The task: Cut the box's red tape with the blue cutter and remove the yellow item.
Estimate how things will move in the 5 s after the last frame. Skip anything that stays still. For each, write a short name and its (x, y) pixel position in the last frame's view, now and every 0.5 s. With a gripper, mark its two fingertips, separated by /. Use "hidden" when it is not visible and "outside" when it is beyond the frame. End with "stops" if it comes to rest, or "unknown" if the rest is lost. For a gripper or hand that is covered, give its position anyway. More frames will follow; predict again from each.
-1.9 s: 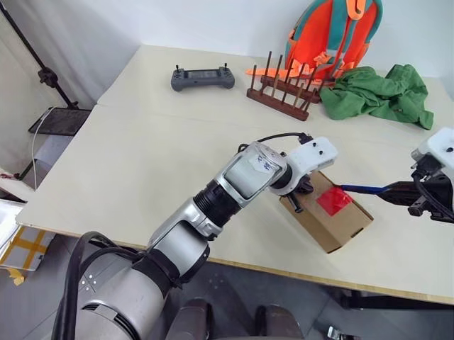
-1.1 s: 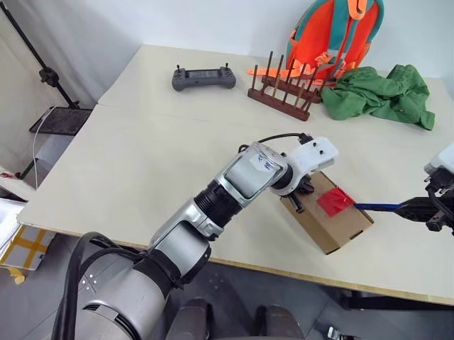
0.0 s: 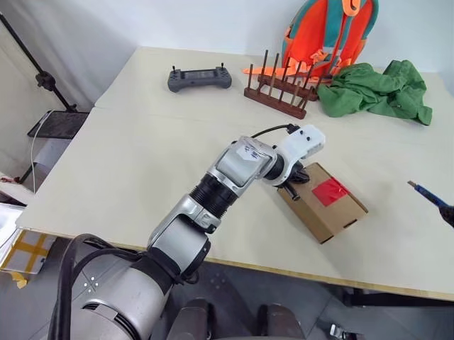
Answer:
cardboard box with red tape: (322, 203) (318, 201) (318, 201) (319, 204) (308, 207) (300, 206) (300, 206) (300, 206) (303, 210) stops
blue cutter: (433, 198) (407, 212) (405, 212) (410, 216) (409, 215) (407, 213) stops
left gripper: (309, 177)/(308, 181) (287, 171)/(287, 174) (268, 197)/(268, 200) (284, 205)/(283, 208) (282, 195)/(282, 198) (273, 195)/(273, 198) (289, 169)/(288, 172) (299, 182)/(298, 184) (300, 186)/(299, 189) stops
right gripper: (441, 205)/(439, 210) (436, 201)/(415, 204) (398, 176)/(380, 182) (348, 190)/(347, 193) (336, 210)/(336, 214) (327, 211)/(327, 214) (340, 186)/(339, 189) (329, 191)/(328, 193) (339, 209)/(338, 212) (351, 222)/(350, 225) (342, 206)/(342, 208)

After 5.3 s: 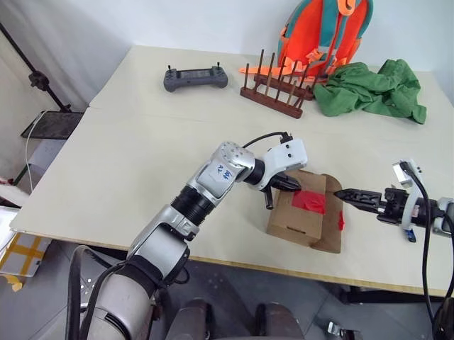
cardboard box with red tape: (304, 210) (304, 210) (303, 210) (303, 210) (311, 207) (326, 200) (332, 195) (336, 190) (339, 187) stops
blue cutter: (404, 213) (403, 213) (402, 212) (401, 212) (407, 216) (413, 220) (412, 220) (412, 220) (412, 221) (414, 222) (411, 219)
left gripper: (302, 186)/(300, 189) (297, 186)/(296, 189) (293, 186)/(292, 189) (294, 187)/(292, 190) (299, 186)/(297, 189) (301, 182)/(299, 185) (308, 180)/(307, 183) (315, 177)/(314, 180) (326, 173)/(324, 176) (331, 176)/(328, 179) (301, 173)/(299, 176)
right gripper: (334, 193)/(334, 195) (338, 197)/(338, 199) (342, 202)/(342, 204) (317, 195)/(317, 198) (326, 202)/(326, 205) (342, 191)/(342, 194) (344, 180)/(345, 184) (345, 168)/(346, 172) (345, 161)/(346, 166) (343, 164)/(344, 168) (364, 164)/(365, 168)

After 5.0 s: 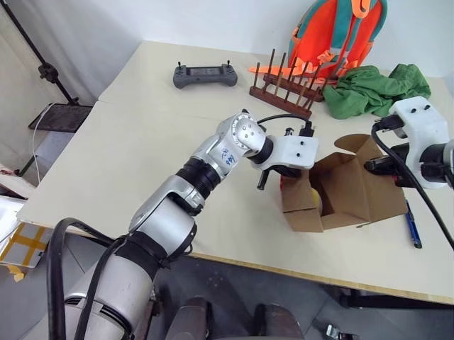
cardboard box with red tape: (339, 188) (333, 219) (338, 215) (343, 205) (344, 200) (342, 198) (331, 203) (326, 204) (340, 195) (340, 197) (337, 193)
blue cutter: (411, 219) (419, 226) (417, 223) (416, 221) (415, 219) (414, 218) (416, 220) (414, 217) (414, 217) (415, 219) (409, 214)
yellow and white plush toy: (306, 202) (307, 224) hidden hidden hidden hidden (299, 208) (308, 208) (305, 206) (306, 207) (305, 202)
left gripper: (301, 173)/(299, 176) (269, 183)/(267, 186) (279, 159)/(278, 162) (317, 135)/(316, 138) (319, 190)/(316, 192) (305, 193)/(302, 195) (275, 200)/(272, 203) (282, 196)/(279, 199) (278, 173)/(276, 183) (315, 165)/(308, 187) (324, 198)/(313, 226)
right gripper: (364, 164)/(365, 168) (364, 203)/(362, 210) (364, 196)/(364, 203) (365, 183)/(367, 189) (365, 176)/(366, 183) (366, 175)/(366, 182) (367, 186)/(362, 195) (355, 196)/(354, 203) (367, 179)/(366, 182) (417, 163)/(386, 182) (419, 177)/(380, 203)

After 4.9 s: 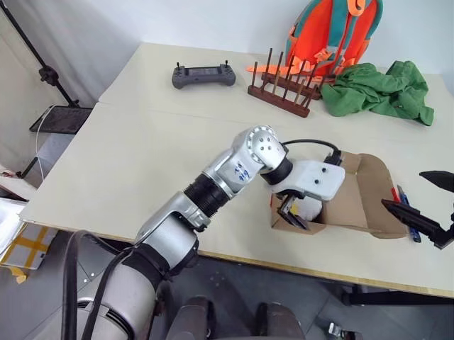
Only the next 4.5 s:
cardboard box with red tape: (337, 195) (338, 188) (341, 195) (344, 186) (328, 168) (318, 166) (311, 166) (308, 165) stops
blue cutter: (409, 214) (407, 212) (409, 214) (409, 214) (405, 211) (406, 211) (405, 210) (404, 210) stops
yellow and white plush toy: (302, 205) (316, 191) (320, 191) (308, 185) (291, 181) (302, 159) (328, 125) (238, 106) (192, 141) (203, 135)
left gripper: (322, 200)/(309, 230) (333, 189)/(327, 208) (336, 187)/(332, 206) (323, 181)/(321, 200) (302, 177)/(300, 193) (309, 153)/(308, 168) (333, 116)/(336, 128) (242, 100)/(245, 109) (197, 136)/(203, 148) (206, 152)/(217, 181)
right gripper: (419, 174)/(381, 200) (420, 190)/(377, 213) (419, 185)/(378, 209) (423, 188)/(381, 212) (425, 186)/(382, 210) (419, 183)/(378, 208) (407, 178)/(370, 207) (395, 157)/(365, 188) (377, 148)/(354, 180) (374, 171)/(358, 202)

